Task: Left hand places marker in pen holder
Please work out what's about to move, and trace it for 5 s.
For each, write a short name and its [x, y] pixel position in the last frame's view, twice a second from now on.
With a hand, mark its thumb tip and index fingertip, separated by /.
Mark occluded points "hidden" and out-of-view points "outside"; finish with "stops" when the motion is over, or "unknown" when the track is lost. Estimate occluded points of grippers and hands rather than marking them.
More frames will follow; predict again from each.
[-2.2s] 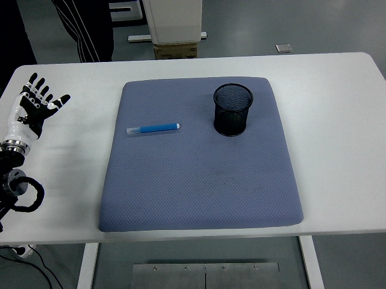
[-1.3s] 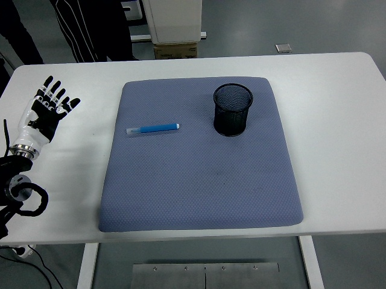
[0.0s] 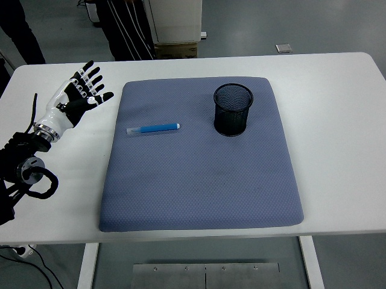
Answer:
five-fingered robot hand: [113, 94]/[104, 85] [135, 97]/[124, 83] [148, 119]/[144, 91] [151, 137]/[163, 94] [155, 152]/[182, 112] [150, 150]/[178, 111] [150, 145]/[174, 115] [156, 139]/[173, 124] [158, 137]/[172, 127] [157, 137]/[168, 129] [157, 136]/[166, 131]

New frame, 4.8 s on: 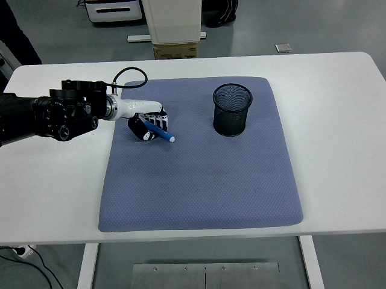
blue marker: [156, 128] [157, 128] [157, 130] [157, 131] [157, 131] [159, 130] [158, 127] [159, 119] [164, 105] [177, 96] [202, 91]
five-fingered robot hand: [157, 136]/[165, 131] [158, 135]/[166, 131] [157, 137]/[168, 132] [157, 137]/[168, 132] [159, 137]/[170, 131] [159, 136]/[168, 132] [159, 133]/[168, 129] [160, 125]/[169, 122] [166, 112]/[176, 109] [179, 103]/[189, 101] [203, 98]/[214, 94]

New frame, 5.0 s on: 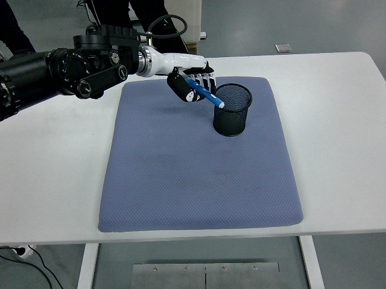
blue marker: [202, 91] [229, 86] [242, 89] [239, 89] [240, 76] [240, 71] [245, 74] [241, 79] [234, 105] stops
five-fingered robot hand: [203, 98]/[214, 94] [230, 93]/[241, 90] [242, 96]/[255, 90] [242, 96]/[253, 87] [244, 82]/[254, 71] [243, 77]/[253, 64] [248, 80]/[257, 66] [245, 84]/[253, 68] [251, 91]/[244, 39] [243, 60]/[229, 8] [167, 52]/[148, 6]

